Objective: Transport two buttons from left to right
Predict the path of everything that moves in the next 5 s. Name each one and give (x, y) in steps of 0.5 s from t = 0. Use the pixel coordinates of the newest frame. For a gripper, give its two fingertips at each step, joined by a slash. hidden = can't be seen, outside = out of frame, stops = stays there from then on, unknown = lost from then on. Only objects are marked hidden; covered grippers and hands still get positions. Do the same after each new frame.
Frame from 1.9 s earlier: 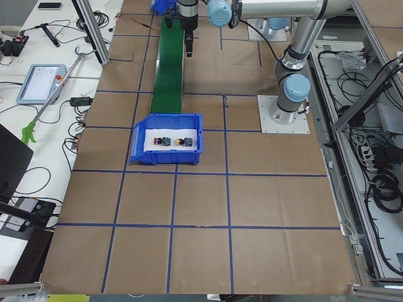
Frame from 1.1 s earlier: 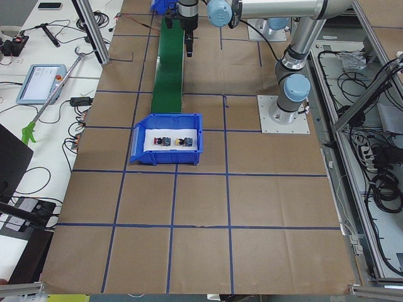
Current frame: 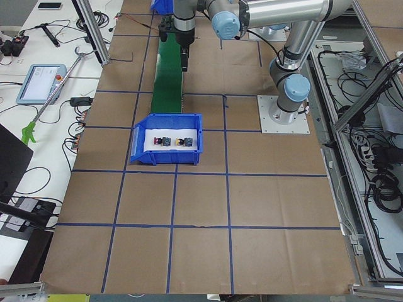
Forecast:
yellow push button: (184, 142) (184, 142) (184, 142) (184, 142) (184, 142) (184, 142) (184, 142) (183, 141) (180, 135) (173, 123) (167, 108)
robot's left gripper: (185, 74)/(186, 60) (189, 106)/(190, 90) (185, 122)/(186, 105) (180, 136)/(181, 120) (181, 145)/(182, 129) (185, 147)/(186, 132) (187, 148)/(187, 133) (186, 146)/(186, 137) (181, 144)/(181, 137) (176, 132)/(176, 125) (168, 114)/(169, 107)

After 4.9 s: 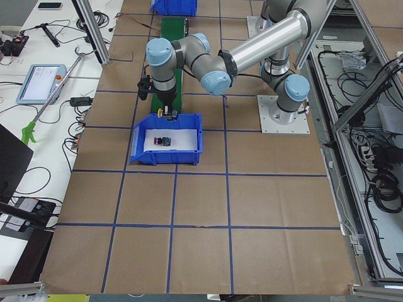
yellow push button: (167, 114) (164, 90) (164, 86) (166, 86) (167, 85) (168, 85) (169, 85) (169, 83) (169, 80) hidden hidden
robot's left gripper: (171, 120)/(171, 113) (166, 92)/(166, 86) (167, 82)/(167, 76) (168, 87)/(168, 82) (170, 92)/(170, 87) (171, 94)/(170, 85) (168, 85)/(167, 73) (170, 67)/(169, 55) (166, 77)/(166, 63) (163, 105)/(165, 90) (162, 130)/(164, 113)

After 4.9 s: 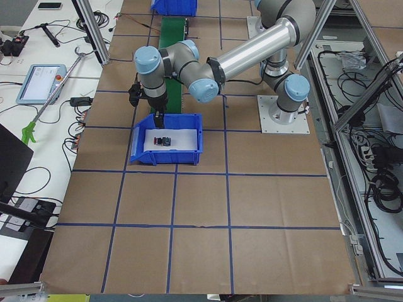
yellow push button: hidden hidden hidden (170, 66) (170, 63) (170, 61) (171, 58) (171, 56) (171, 54) (171, 51) (171, 48)
red push button: (162, 141) (162, 141) (162, 141) (162, 141) (162, 141) (162, 142) (162, 140) (162, 130) (162, 120) (164, 97) (166, 81)
robot's left gripper: (162, 128)/(164, 110) (165, 135)/(166, 118) (166, 141)/(168, 125) (164, 147)/(166, 131) (165, 150)/(166, 134) (164, 148)/(165, 137) (162, 146)/(163, 139) (159, 137)/(160, 130) (166, 119)/(167, 112) (168, 103)/(169, 96) (168, 81)/(168, 75)

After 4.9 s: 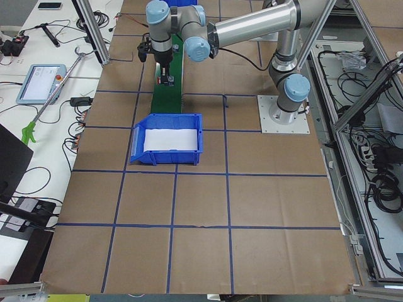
yellow push button: (171, 48) hidden hidden hidden hidden hidden hidden hidden (172, 30) (172, 28) (173, 25)
red push button: (166, 80) (166, 82) (166, 85) (165, 88) (164, 91) (166, 89) (167, 87) (167, 85) (167, 82) (168, 79) (168, 76)
robot's left gripper: (167, 86)/(168, 80) (170, 80)/(171, 74) (169, 88)/(170, 82) (166, 93)/(167, 88) (166, 95)/(167, 89) (168, 95)/(168, 87) (164, 91)/(164, 78) (171, 76)/(172, 63) (188, 61)/(187, 48) stops
robot's right gripper: outside outside outside outside outside outside (168, 6)/outside (165, 18)/(166, 10) (167, 28)/(169, 20) (172, 33)/(173, 25) (176, 31)/(178, 25)

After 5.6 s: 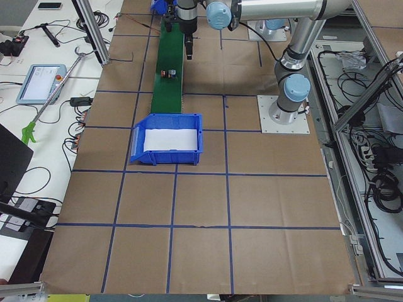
red push button: (168, 74) (169, 71) (169, 69) (169, 66) (169, 64) (169, 62) (169, 60) (170, 57) (170, 55) (170, 52) (171, 49)
robot's right gripper: (172, 18)/(172, 14) outside outside outside outside (187, 3)/outside (186, 3)/outside outside outside outside outside

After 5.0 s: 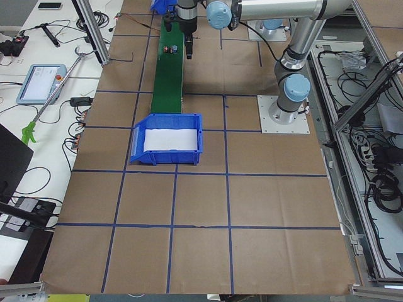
red push button: (171, 49) (171, 47) (171, 45) (171, 42) (171, 40) (171, 38) (171, 35) (172, 33) (172, 30) (172, 28) (172, 26)
robot's right gripper: outside (174, 1)/outside (174, 3)/outside (175, 4)/outside (174, 4)/outside (174, 8)/outside (169, 15)/(171, 6) (167, 25)/(169, 17) (170, 32)/(171, 24) (174, 33)/(175, 26) (174, 18)/(175, 14)

